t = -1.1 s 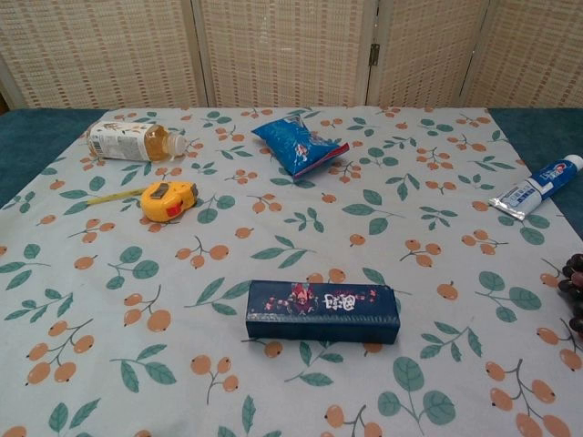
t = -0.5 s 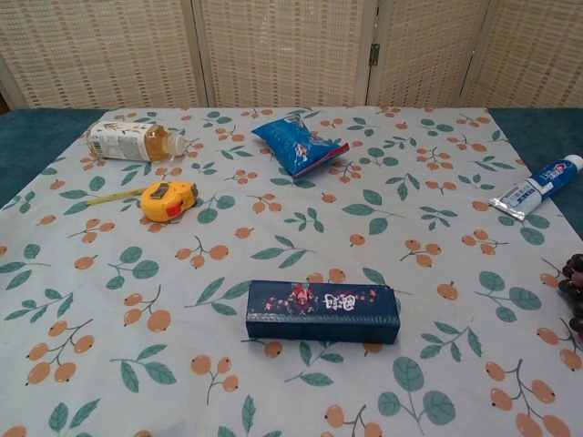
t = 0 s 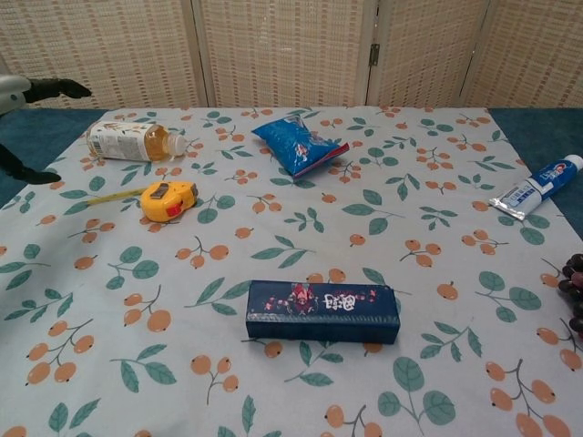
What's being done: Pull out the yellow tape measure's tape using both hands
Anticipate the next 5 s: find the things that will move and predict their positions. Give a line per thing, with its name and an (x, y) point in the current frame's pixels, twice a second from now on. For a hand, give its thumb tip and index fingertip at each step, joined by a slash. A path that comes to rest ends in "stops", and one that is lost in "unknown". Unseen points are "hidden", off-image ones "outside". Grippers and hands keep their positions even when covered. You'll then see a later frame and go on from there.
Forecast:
yellow tape measure: (168, 200) (168, 200) (168, 200) (168, 200) (170, 198) (181, 172) (209, 148) (243, 135) (286, 123) (292, 120) (293, 122)
left robot hand: (59, 178)/(90, 94) (131, 203)/(161, 137) (148, 218)/(171, 169) (154, 219)/(173, 178) (158, 218)/(174, 179) (170, 196)/(185, 153) (196, 177)/(212, 125) (228, 168)/(248, 108) (269, 159)/(288, 95) (276, 154)/(295, 92) (278, 156)/(297, 95)
right robot hand: outside outside outside outside outside outside outside (386, 115)/(362, 94) (343, 107)/(322, 86) (337, 109)/(321, 87) (338, 110)/(325, 92)

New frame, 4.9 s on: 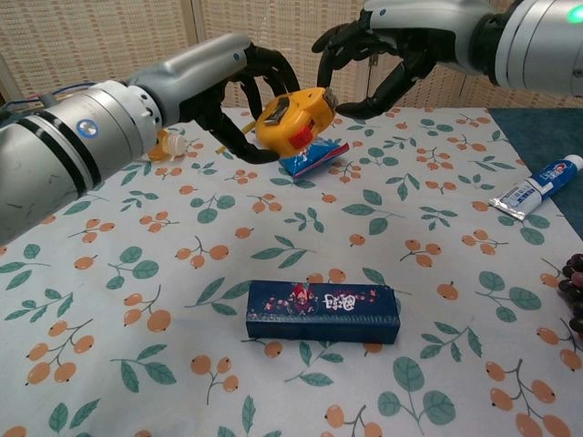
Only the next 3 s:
yellow tape measure: (294, 121) (290, 125) (291, 126) (277, 129) (231, 143) (191, 160) (189, 165)
left robot hand: (279, 156)/(298, 95) (273, 157)/(292, 97) (276, 158)/(294, 100) (262, 161)/(279, 104) (214, 171)/(230, 121) (167, 181)/(185, 138) (166, 186)/(184, 143)
right robot hand: (337, 109)/(322, 89) (343, 111)/(336, 101) (344, 109)/(344, 100) (357, 103)/(356, 94) (418, 81)/(416, 71) (510, 43)/(507, 32) outside

